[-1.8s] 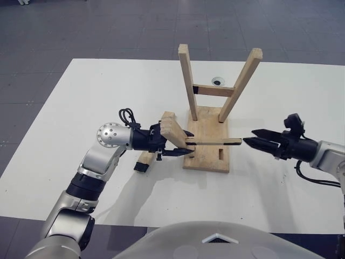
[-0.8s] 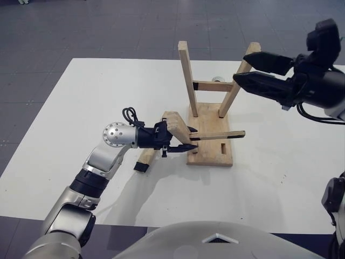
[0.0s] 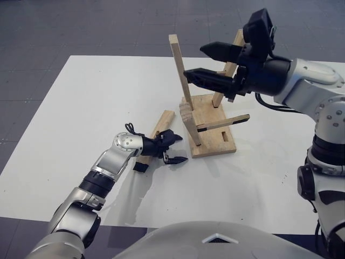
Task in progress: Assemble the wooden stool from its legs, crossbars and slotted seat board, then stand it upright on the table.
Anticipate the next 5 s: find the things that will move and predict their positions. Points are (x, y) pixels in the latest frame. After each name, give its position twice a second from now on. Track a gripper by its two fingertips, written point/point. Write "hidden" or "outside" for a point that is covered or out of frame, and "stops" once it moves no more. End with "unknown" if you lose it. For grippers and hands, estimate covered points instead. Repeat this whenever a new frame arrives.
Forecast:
wooden stool: (208, 105) (208, 105) (208, 105) (205, 106) (203, 106) (196, 107) (193, 106) (190, 105) stops
left gripper: (183, 139)/(188, 159) (181, 133)/(192, 151) (154, 103)/(171, 120) (141, 137)/(164, 143) (133, 147)/(151, 152) (135, 145)/(149, 150) outside outside outside outside outside
right gripper: (199, 49)/(183, 73) (157, 73)/(151, 86) (258, 100)/(250, 107) (237, 139)/(233, 148) (233, 140)/(229, 149) (218, 134)/(212, 142) (238, 116)/(230, 124) (259, 97)/(248, 106) outside outside outside

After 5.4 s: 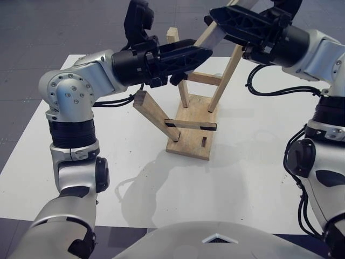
wooden leg with black-taped end: (216, 32) (217, 34) (262, 107) (261, 119) (250, 120) (239, 121) (230, 121) stops
left gripper: (200, 43)/(212, 52) (204, 39)/(210, 53) (155, 4)/(165, 20) (156, 18)/(169, 33) (157, 19)/(171, 34) (158, 21)/(173, 35) (160, 22)/(175, 37) (166, 33)/(186, 48) (186, 73)/(214, 90) (202, 82)/(221, 115) (206, 85)/(220, 126)
right gripper: (204, 18)/(210, 11) (208, 17)/(215, 8) (236, 118)/(233, 127) (232, 122)/(230, 135) (225, 122)/(221, 135) (218, 121)/(212, 135) (213, 121)/(206, 136) stops

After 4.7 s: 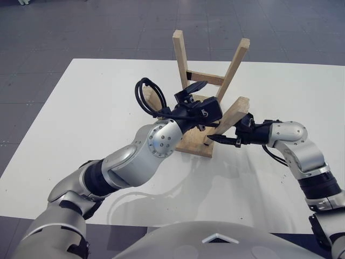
wooden leg with black-taped end: (229, 119) (231, 120) (232, 120) (231, 121) (227, 118) (228, 119) (231, 120) (233, 122) (235, 123) (230, 122) (227, 121)
left gripper: (208, 82)/(220, 124) (205, 86)/(219, 127) (185, 28)/(205, 69) (209, 91)/(213, 128) (178, 57)/(215, 69) (13, 10)/(46, 5) (62, 44)/(90, 45) (111, 78)/(134, 84) (150, 105)/(168, 116) (146, 108)/(163, 118) (145, 112)/(161, 121)
right gripper: (214, 122)/(206, 136) (215, 122)/(208, 137) (215, 122)/(208, 137) (215, 122)/(208, 137) (212, 120)/(206, 135) (212, 120)/(206, 136) (213, 121)/(208, 137) (214, 122)/(210, 138) (215, 124)/(212, 140) (217, 130)/(213, 146) (223, 130)/(216, 148)

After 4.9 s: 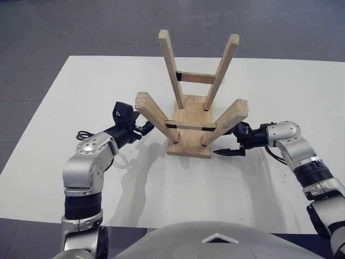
wooden stool: (187, 104) (187, 104) (193, 102) (201, 97) (203, 96) (207, 95) (207, 95) (196, 95) stops
wooden leg with black-taped end: (227, 121) (227, 121) (234, 116) (244, 108) (244, 109) (245, 111) (245, 110) (200, 110) (192, 109) (193, 108) (180, 109)
left gripper: (142, 110)/(159, 119) (155, 119)/(171, 130) (170, 126)/(184, 136) (179, 127)/(192, 136) (177, 128)/(191, 137) (175, 134)/(189, 142) (160, 133)/(177, 141) (124, 118)/(141, 128) (153, 107)/(168, 119) (189, 101)/(202, 114) (178, 106)/(187, 114)
right gripper: (219, 134)/(213, 152) (239, 114)/(227, 134) (267, 73)/(245, 91) (280, 22)/(255, 28) (258, 28)/(240, 28) outside (267, 123)/(240, 136) (224, 128)/(205, 148) (230, 127)/(212, 144) (250, 123)/(231, 137) (265, 114)/(250, 130)

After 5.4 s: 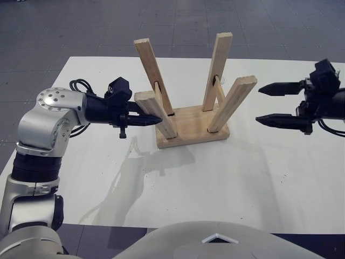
wooden stool: (192, 99) (196, 103) (198, 106) (200, 110) (201, 130) (202, 149) (203, 148) (205, 147) (207, 140) (210, 123) (213, 106)
wooden leg with black-taped end: (156, 113) (158, 115) (159, 115) (160, 114) (164, 116) (167, 118) (169, 116) (171, 115) (172, 114) hidden hidden
left gripper: (155, 110)/(163, 120) (156, 111)/(164, 123) (158, 110)/(165, 122) (160, 109)/(167, 120) (160, 106)/(164, 110) (159, 106)/(161, 107) (156, 126)/(158, 137) (154, 145)/(156, 167) (151, 147)/(154, 170) (149, 125)/(152, 133) (146, 102)/(151, 96)
right gripper: (258, 91)/(256, 119) (245, 104)/(232, 123) (245, 109)/(234, 124) (245, 113)/(235, 125) (235, 114)/(231, 117) (228, 116)/(229, 114) (238, 132)/(239, 141) (248, 147)/(250, 168) (256, 145)/(258, 167) (261, 119)/(262, 124) (266, 93)/(267, 81)

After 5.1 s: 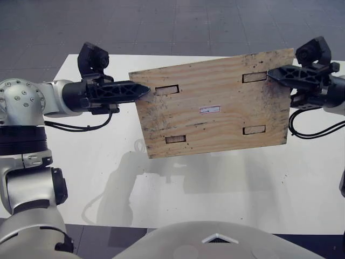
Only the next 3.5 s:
wooden stool: (214, 103) (204, 99) (201, 104) (200, 88) (197, 81) (203, 77) stops
left gripper: (146, 97)/(150, 89) (155, 93)/(160, 85) (154, 93)/(159, 84) (158, 73)/(162, 63) (153, 66)/(159, 46) (148, 56)/(137, 29) (128, 58)/(125, 44) (116, 60)/(118, 53)
right gripper: (267, 87)/(267, 73) (250, 87)/(249, 75) (250, 90)/(249, 81) (241, 69)/(238, 58) (232, 67)/(229, 54) (246, 60)/(249, 23) (268, 60)/(263, 39) (281, 60)/(272, 49)

